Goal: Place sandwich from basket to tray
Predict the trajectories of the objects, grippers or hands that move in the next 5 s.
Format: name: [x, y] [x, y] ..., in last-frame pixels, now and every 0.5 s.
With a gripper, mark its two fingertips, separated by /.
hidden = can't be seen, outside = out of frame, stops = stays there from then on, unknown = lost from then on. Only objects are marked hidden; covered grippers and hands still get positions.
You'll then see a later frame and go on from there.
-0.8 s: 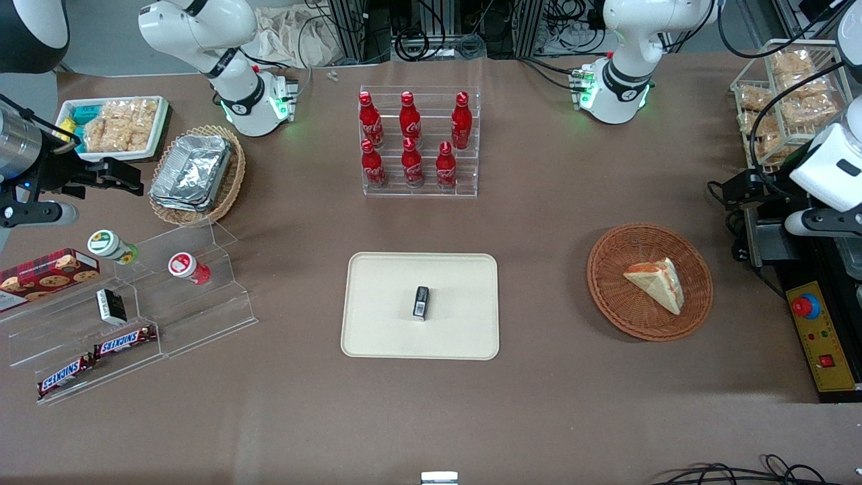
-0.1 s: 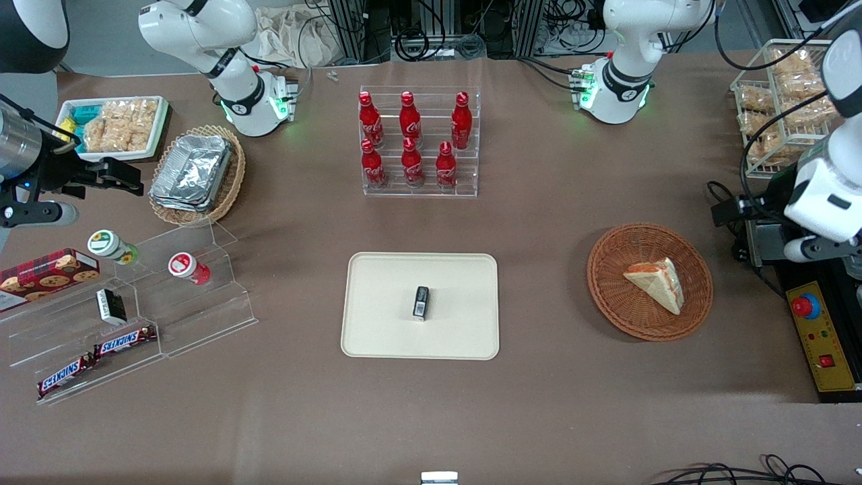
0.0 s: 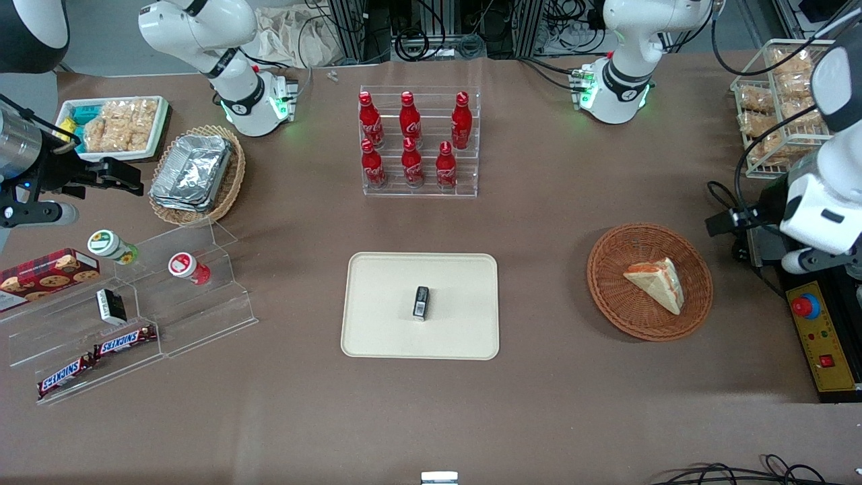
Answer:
triangular sandwich: [656, 283] [656, 283] [656, 283] [656, 283] [656, 283] [656, 283] [659, 285] [673, 279] [661, 265] [560, 283] hidden
gripper: [713, 238]/[764, 226] [685, 269]/[719, 243] [669, 276]/[698, 249] [661, 280]/[686, 254] [664, 282]/[688, 256] [660, 288]/[680, 261] [664, 289]/[672, 275] [681, 282]/[686, 275] [684, 264]/[690, 257] [565, 279]/[574, 275] [489, 307]/[496, 306]

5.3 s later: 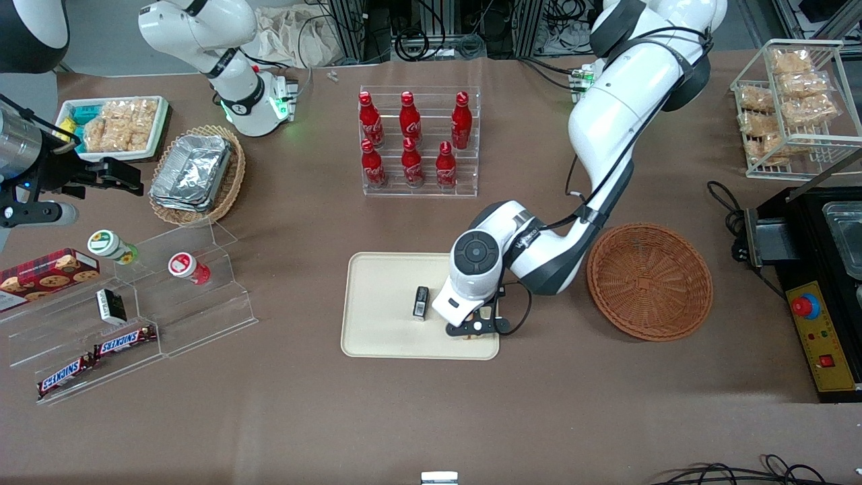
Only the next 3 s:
gripper: [470, 307]/[477, 306] [463, 310]/[483, 308] [458, 317]/[496, 313] [507, 308]/[550, 297] [597, 270]/[646, 262] [663, 235]/[712, 231] [669, 229]/[719, 228]

